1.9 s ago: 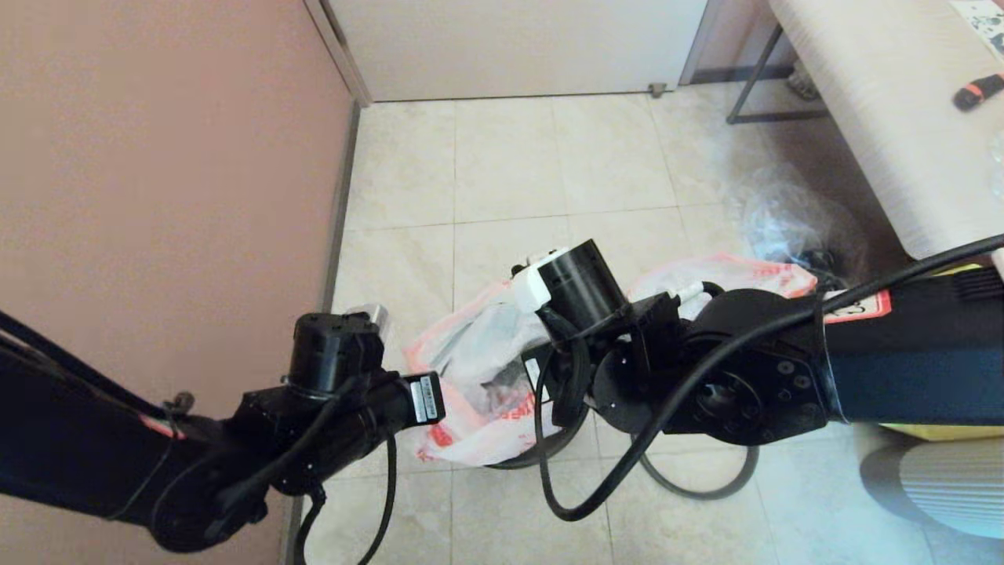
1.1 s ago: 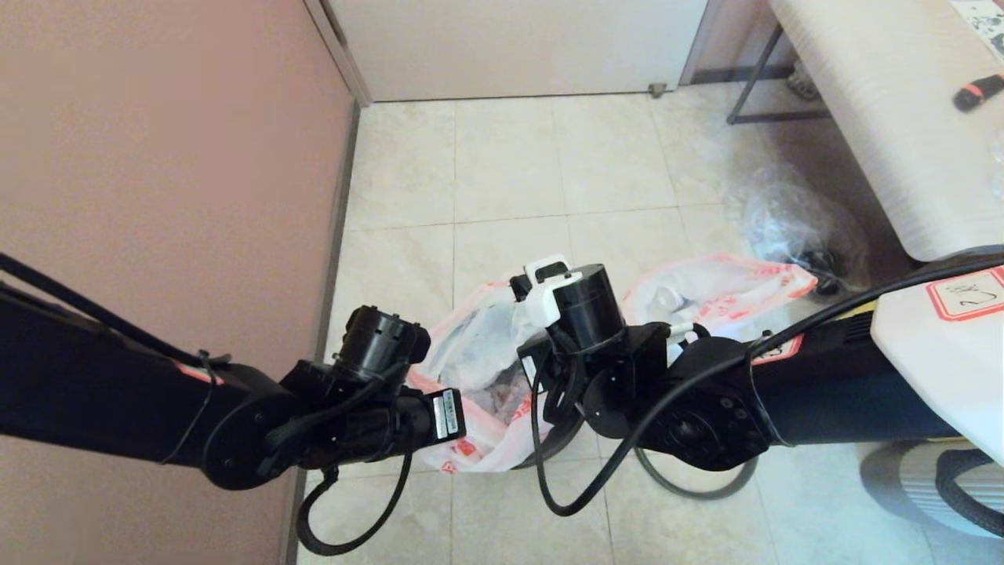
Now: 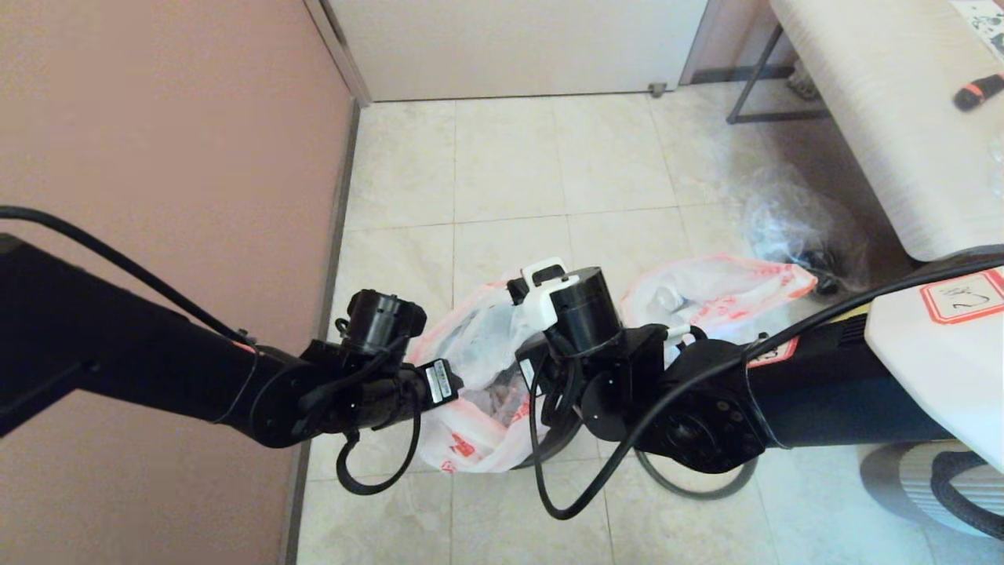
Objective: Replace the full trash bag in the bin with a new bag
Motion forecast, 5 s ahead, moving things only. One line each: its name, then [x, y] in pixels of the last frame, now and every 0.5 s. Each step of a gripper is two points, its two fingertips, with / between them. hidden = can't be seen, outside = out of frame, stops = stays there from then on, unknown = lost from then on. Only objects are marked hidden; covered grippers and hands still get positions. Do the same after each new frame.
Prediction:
white plastic bag with red print: [483, 378] [485, 366] [491, 361] [500, 377] [506, 404] [513, 422] [515, 427] [514, 419] [513, 407] [512, 395] [513, 399]
robot's left gripper: [421, 399]/[461, 385] [432, 396]/[433, 396] [388, 408]/[389, 407] [387, 430]/[388, 430] [407, 466]/[409, 465] [407, 479]/[408, 479] [411, 480]/[413, 480] [405, 494]/[406, 494] [409, 448]/[410, 448] [401, 438]/[417, 434] [393, 459]/[440, 451]
robot's right gripper: [553, 332]/[555, 332] [563, 313]/[564, 313] [605, 314]/[607, 313] [632, 352]/[633, 351] [627, 402]/[628, 402] [636, 414]/[637, 414] [626, 404]/[627, 404] [632, 427]/[633, 427] [629, 398]/[630, 397] [616, 389]/[631, 385] [594, 426]/[642, 407]

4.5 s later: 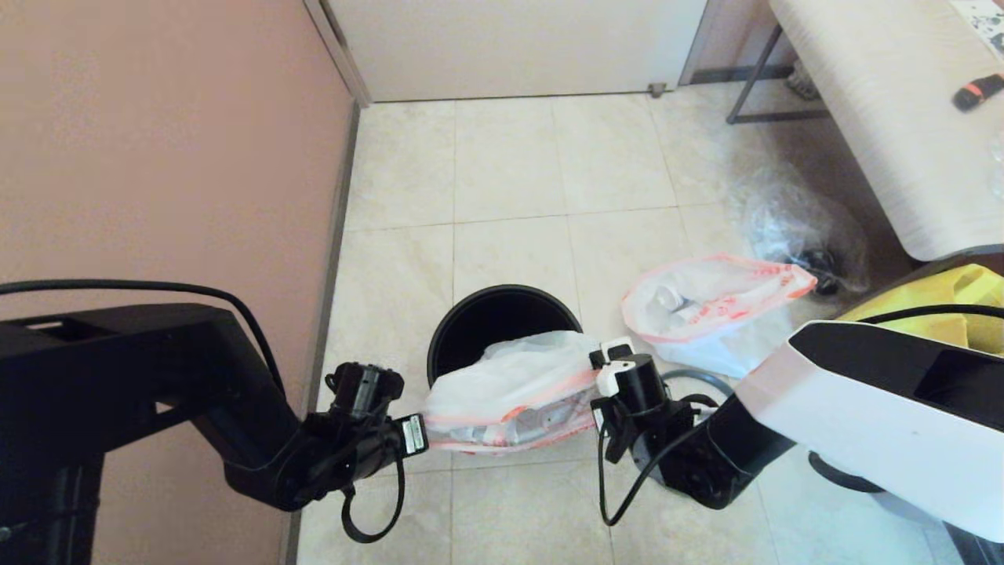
white plastic bag with red print: [511, 394] [513, 399] [515, 401] [517, 402] [519, 402] [522, 401] [525, 407] [524, 431] [508, 427] [501, 423] [499, 424]
robot's left gripper: [399, 438]/[418, 433] [393, 460]/[441, 452] [381, 484]/[445, 480] [422, 490]/[449, 488] [454, 473]/[475, 468] [448, 444]/[494, 429] [453, 424]/[481, 414] [454, 407]/[460, 404] [429, 401]/[434, 398] stops
robot's right gripper: [615, 391]/[633, 386] [592, 427]/[641, 407] [589, 461]/[652, 428] [614, 460]/[642, 446] [641, 428]/[643, 427] [640, 420]/[641, 420] [639, 418]/[641, 418] [635, 413]/[637, 413] [601, 422]/[603, 421] [564, 483]/[565, 482] [523, 546]/[525, 545]

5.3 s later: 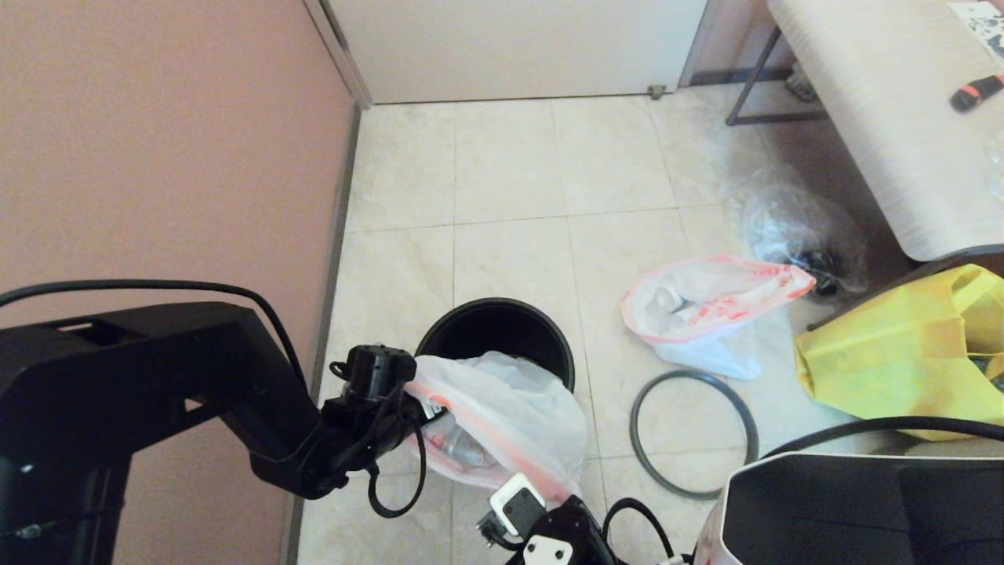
white plastic bag with red print: [497, 425] [496, 424] [493, 421] [491, 418] [496, 417] [504, 424] [515, 438] [524, 448] [532, 454] [540, 462] [540, 466]
black round trash bin: [494, 380] [494, 380] [491, 382] [488, 383] [494, 394] [508, 413] [520, 432] [529, 446] [538, 457] [546, 466] [546, 468]
robot's left gripper: [425, 405]/[430, 403] [425, 406]/[430, 403] [424, 411]/[430, 409] [425, 416]/[430, 413] [429, 421]/[435, 419] [438, 433]/[443, 431] [450, 446]/[456, 445] [456, 452]/[462, 451] [463, 453]/[469, 453] [473, 453]/[479, 453] [474, 452]/[480, 452]
robot's right gripper: [522, 508]/[523, 507] [551, 455]/[552, 454] [571, 430]/[572, 429] [570, 405]/[571, 404] [582, 368]/[583, 368] [597, 359]/[598, 359] [594, 359]/[595, 358] [588, 355]/[589, 354] [557, 350]/[558, 349] [534, 350]/[536, 349] [512, 362]/[513, 362]

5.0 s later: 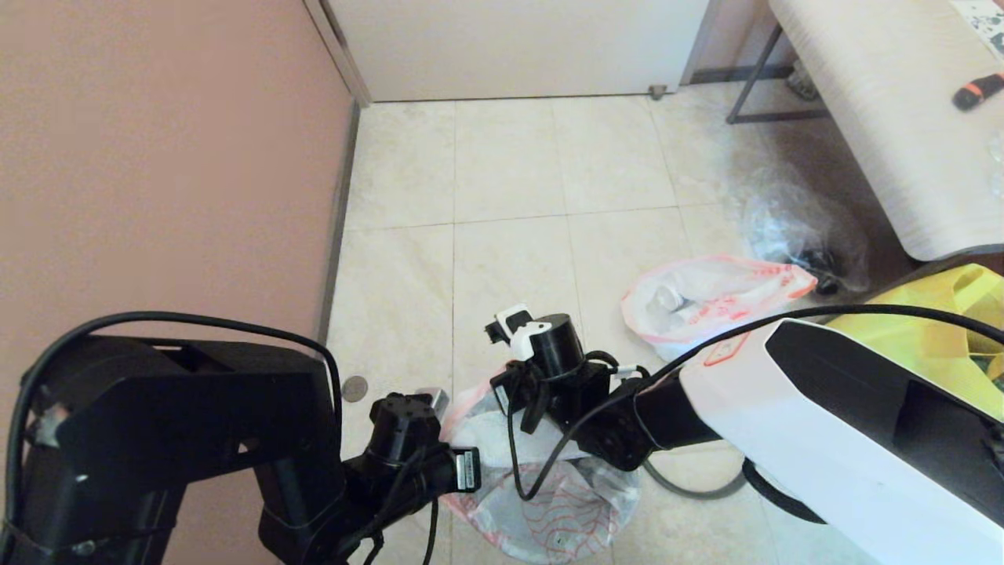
white plastic bag with red print: [540, 466] [538, 468] [539, 463] [541, 458] [528, 434] [518, 419] [518, 428] stops
black round trash bin: [546, 468] [544, 469] [544, 467] [544, 464] [531, 439] [521, 424] [522, 433] stops
robot's left gripper: [474, 452]/[480, 452] [474, 452]/[480, 452] [476, 446]/[482, 446] [473, 445]/[479, 445] [458, 419]/[464, 419] [447, 402]/[458, 401] [427, 398]/[468, 396] [407, 383]/[461, 379] [415, 373]/[420, 372] [412, 391]/[413, 390] [417, 396]/[418, 396]
robot's right gripper: [512, 362]/[513, 362] [500, 377]/[502, 377] [510, 359]/[511, 359] [556, 331]/[557, 330] [588, 334]/[589, 334] [637, 349]/[638, 348] [644, 354]/[646, 354] [649, 369]/[650, 369] [644, 374]/[645, 373] [632, 370]/[633, 370] [589, 367]/[590, 367]

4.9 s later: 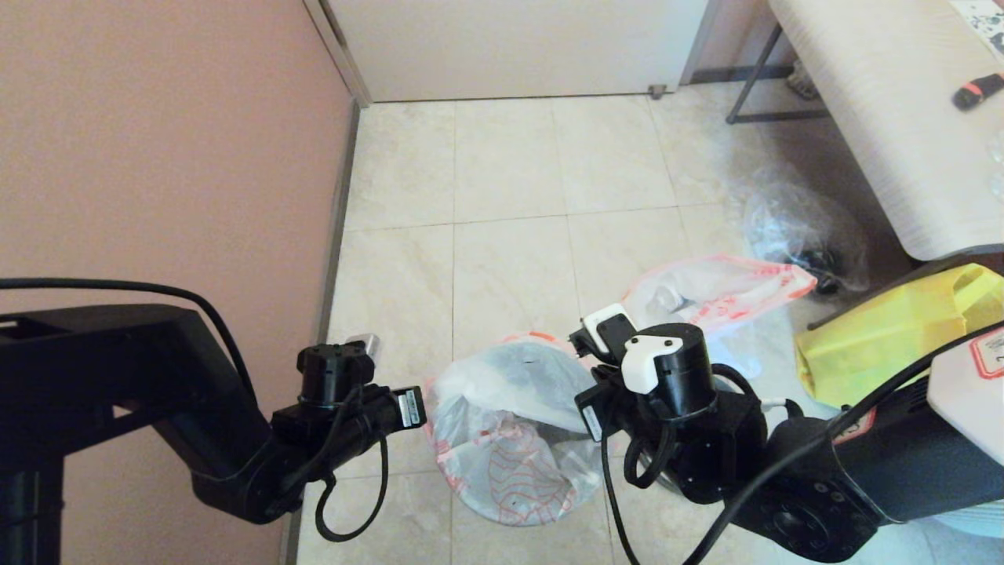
robot's left gripper: [417, 395]/[418, 395] [412, 394]/[413, 393] [386, 336]/[387, 336] [352, 286]/[354, 286] [346, 275]/[347, 275] [364, 283]/[366, 283] [374, 287]/[376, 287] [381, 294]/[383, 294] [394, 311]/[395, 311] [401, 325]/[402, 325] [402, 325]/[403, 325]
robot's right gripper: [599, 367]/[600, 366] [553, 385]/[554, 384] [509, 413]/[510, 412] [512, 401]/[513, 400] [536, 412]/[537, 411] [524, 437]/[525, 437] [653, 445]/[654, 445] [756, 422]/[757, 422] [752, 409]/[753, 409] [747, 418]/[758, 415] [747, 425]/[770, 420]

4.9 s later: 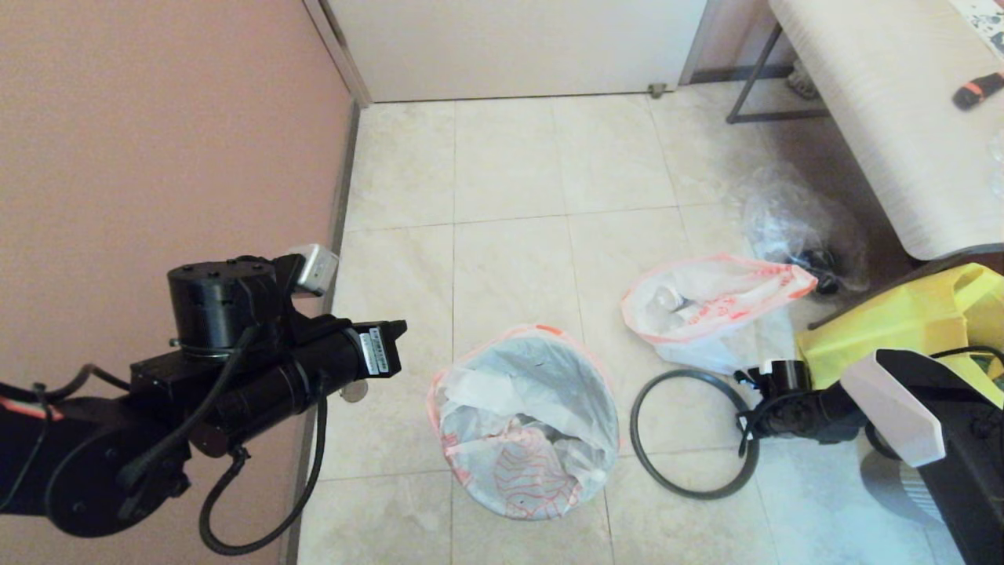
gray bin rim ring: [693, 435] [696, 449] [725, 413] [746, 352] [714, 340] [592, 359] [503, 429] [518, 426] stops
robot's left gripper: [402, 326]/[403, 325] [395, 311]/[396, 310] [379, 287]/[380, 287] [375, 267]/[376, 267] [367, 261]/[368, 260] [360, 250]/[361, 250] [375, 266]/[376, 266] [380, 271]/[382, 271] [382, 276]/[384, 275] [384, 276]/[385, 276] [389, 282]/[390, 281]
robot's right gripper: [745, 423]/[771, 418] [762, 436]/[763, 436] [795, 399]/[796, 399] [844, 319]/[846, 319] [830, 298]/[831, 297] [685, 323]/[686, 322] [581, 385]/[582, 384] [596, 384]/[597, 384] stops

